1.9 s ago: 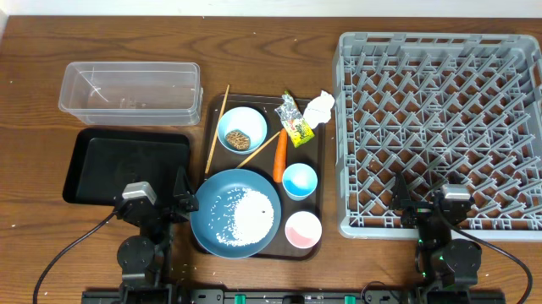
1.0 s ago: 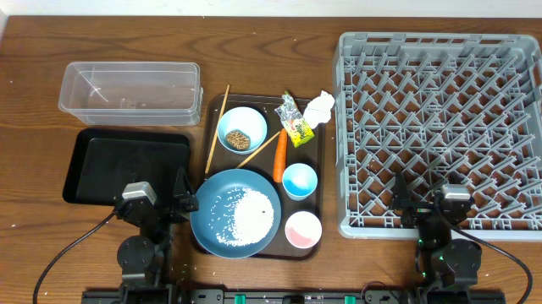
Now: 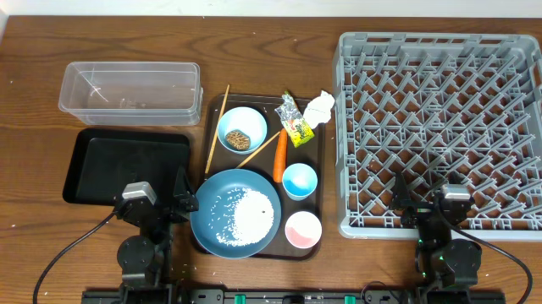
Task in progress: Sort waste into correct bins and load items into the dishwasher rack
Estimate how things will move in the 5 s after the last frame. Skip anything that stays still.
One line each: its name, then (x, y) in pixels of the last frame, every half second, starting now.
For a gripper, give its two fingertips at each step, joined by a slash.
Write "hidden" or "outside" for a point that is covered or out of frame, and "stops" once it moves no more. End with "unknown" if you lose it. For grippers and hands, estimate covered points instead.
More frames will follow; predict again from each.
robot's left gripper: (140, 176)/(182, 169) (140, 176)/(182, 169) (134, 174)/(176, 166) (124, 161)/(172, 155) (139, 104)/(187, 106) (215, 93)/(254, 109) (252, 117)/(285, 135) (250, 124)/(271, 132) (258, 122)/(265, 124) (259, 121)/(266, 123) (260, 124)/(261, 124)
robot's right gripper: (401, 171)/(448, 172) (402, 170)/(449, 171) (398, 169)/(445, 167) (410, 149)/(463, 147) (404, 113)/(456, 110) (387, 109)/(432, 105) (382, 111)/(424, 107) (384, 114)/(422, 111) (385, 114)/(422, 111) (385, 115)/(422, 112) (387, 117)/(425, 114)

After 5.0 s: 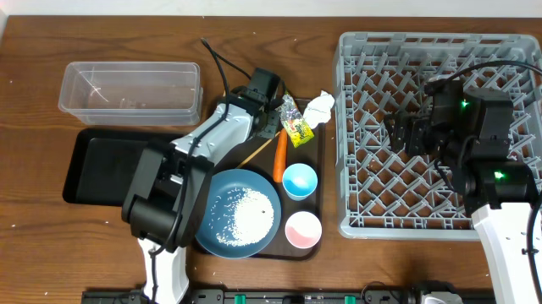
light blue bowl: hidden (163, 114) (135, 131) (109, 149) (102, 150) (99, 149) (113, 126) (179, 96) (222, 98) (240, 111) (257, 114)
brown mushroom: hidden (158, 124) (132, 138) hidden hidden (103, 192) stops
robot's left gripper: (260, 124)/(261, 124) (218, 96)/(219, 96) (147, 113)/(147, 113) (112, 135)/(112, 135) (107, 139)/(108, 139) (108, 139)/(108, 139) (125, 117)/(125, 117) (212, 93)/(213, 93) (255, 103)/(256, 103) (257, 115)/(265, 118) (245, 108)/(275, 119)

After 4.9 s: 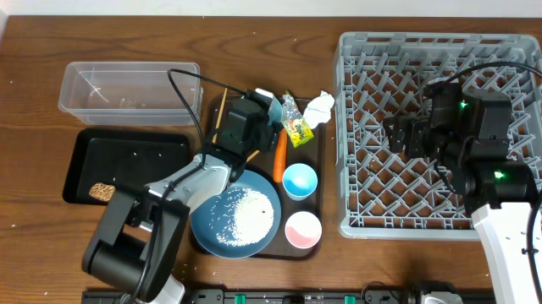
robot's left gripper: (247, 110)/(275, 121) (215, 140)/(255, 155) (224, 172)/(261, 185) (242, 195)/(276, 214) (244, 213)/(273, 233) (247, 228)/(272, 241) (248, 232)/(270, 243) (236, 196)/(260, 205) (241, 191)/(263, 202) (256, 201)/(277, 215) (266, 213)/(287, 228)

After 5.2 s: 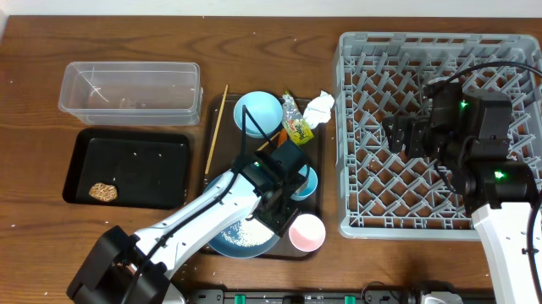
dark blue plate: (242, 213) (242, 213) (242, 213) (242, 213) (242, 213) (242, 212) (238, 209) (228, 195) stops
white rice: (257, 219) (257, 219) (257, 219) (257, 219) (257, 219) (256, 218) (252, 215) (242, 200) stops
robot's left gripper: (268, 212)/(288, 228) (268, 212)/(288, 229) (266, 212)/(286, 229) (257, 203)/(276, 221) (240, 184)/(262, 196) (226, 186)/(248, 192) (213, 191)/(235, 195) (196, 183)/(219, 186) (224, 186)/(246, 195) (247, 201)/(267, 214) (242, 197)/(272, 217)

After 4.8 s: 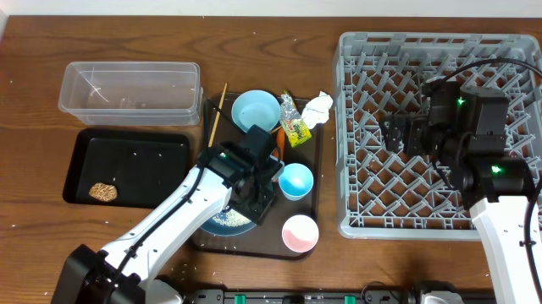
brown mushroom: (103, 192) (103, 192) (103, 192) (103, 192) (103, 192) (103, 192) (103, 192) (103, 192) (98, 192) (92, 191) (90, 190)
dark blue plate: (228, 193) (228, 193) (228, 193) (228, 193) (228, 193) (228, 193) (228, 193) (227, 189) (217, 192) (209, 194) (209, 188)
white rice: (241, 198) (241, 198) (241, 198) (241, 198) (241, 198) (241, 198) (241, 198) hidden (224, 202) hidden (221, 191)
black tray bin: (127, 168) (127, 168) (127, 168) (127, 168) (127, 168) (127, 168) (127, 168) (127, 168) (123, 169) (118, 169) (115, 169)
robot's left gripper: (247, 200)/(267, 214) (241, 196)/(273, 219) (238, 197)/(271, 220) (237, 198)/(269, 221) (242, 196)/(275, 218) (241, 200)/(274, 222) (241, 207)/(269, 225) (246, 219)/(258, 226) (243, 218)/(255, 224) (245, 214)/(247, 215) (245, 209)/(246, 209)

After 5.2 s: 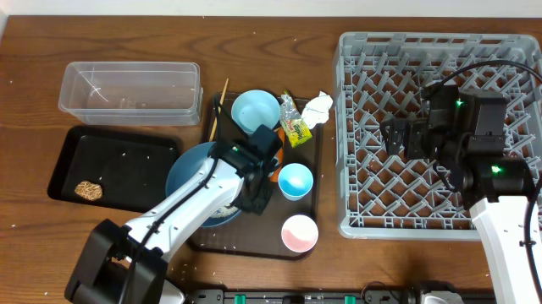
dark blue plate: (210, 184) (218, 172) (199, 161) (180, 150) (150, 140) (128, 137) (111, 132) (111, 130) (110, 134) (101, 139) (89, 145)
white rice: (221, 191) (226, 180) (200, 168) (175, 156) (143, 150) (123, 151) (109, 152) (109, 160) (109, 168) (113, 172) (118, 174)
robot's left gripper: (251, 202)/(252, 202) (259, 182)/(260, 183) (252, 170)/(253, 170) (234, 145)/(235, 145) (181, 117)/(182, 117) (148, 110)/(149, 110) (120, 105)/(120, 105) (120, 105)/(121, 105) (113, 116)/(113, 116) (108, 126)/(108, 126) (84, 131)/(84, 130)

